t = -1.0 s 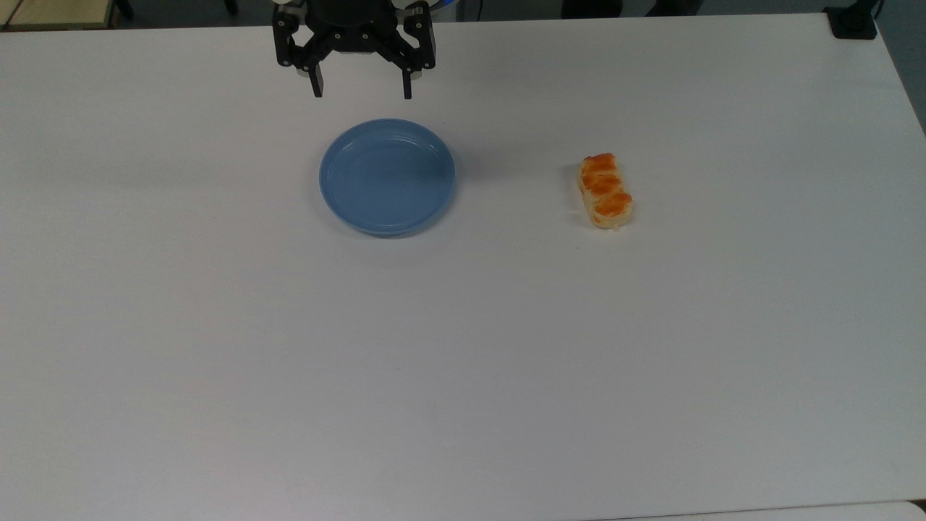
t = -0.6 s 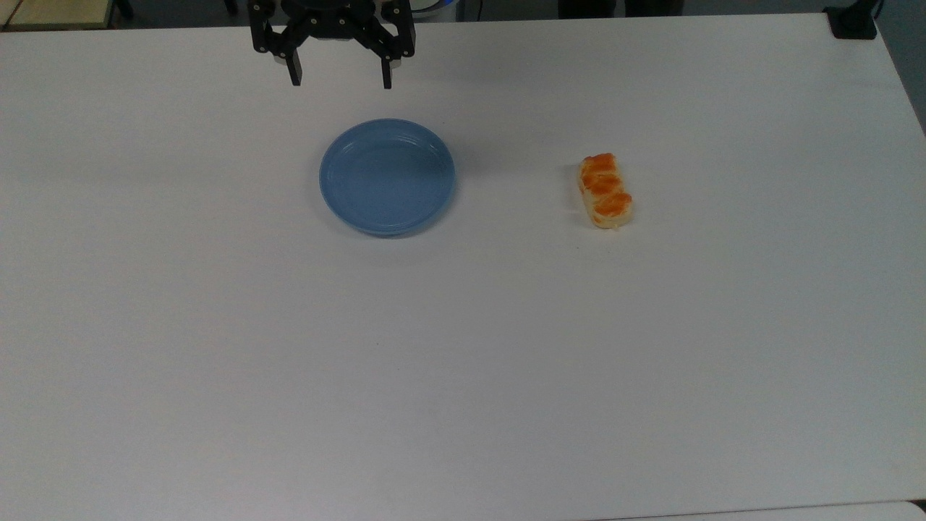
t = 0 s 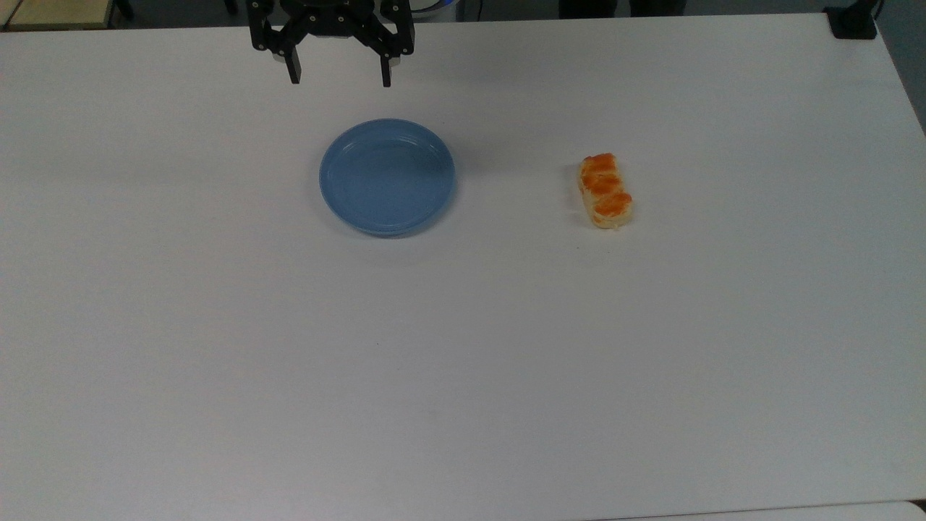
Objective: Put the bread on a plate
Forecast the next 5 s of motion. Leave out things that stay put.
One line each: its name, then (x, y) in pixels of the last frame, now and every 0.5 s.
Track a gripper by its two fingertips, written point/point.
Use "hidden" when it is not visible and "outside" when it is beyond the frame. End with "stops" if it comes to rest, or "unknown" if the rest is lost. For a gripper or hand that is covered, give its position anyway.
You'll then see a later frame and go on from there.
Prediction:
golden bread loaf: (605, 191) (605, 191) (605, 191) (605, 191) (605, 191) (605, 191) (605, 191) (605, 191) (612, 191) (589, 180) (476, 174)
gripper: (300, 77)/(383, 81) (307, 80)/(389, 83) (371, 111)/(449, 108) (460, 126)/(531, 119) (514, 147)/(580, 138) (563, 166)/(624, 156) (586, 187)/(643, 177) (585, 196)/(639, 188) (602, 198)/(619, 195) (580, 186)/(598, 184) (462, 176)/(482, 173)

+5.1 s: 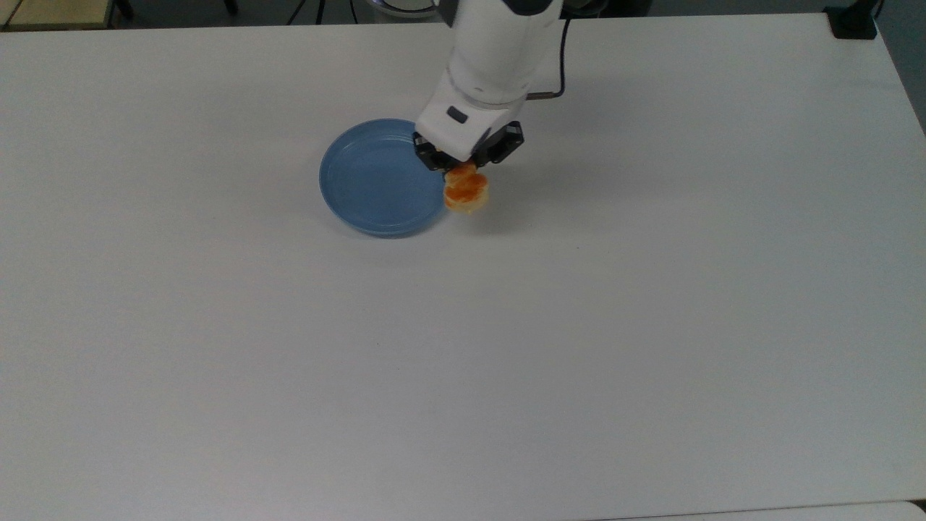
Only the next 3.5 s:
golden bread loaf: (463, 174) (394, 172) (394, 178) (394, 184) stops
gripper: (450, 176)/(470, 174) (379, 172)/(402, 171) (381, 182)/(405, 180) (373, 184)/(417, 180) (364, 182)/(424, 178) (344, 154)/(415, 153) (335, 125)/(414, 124) (328, 114)/(408, 113)

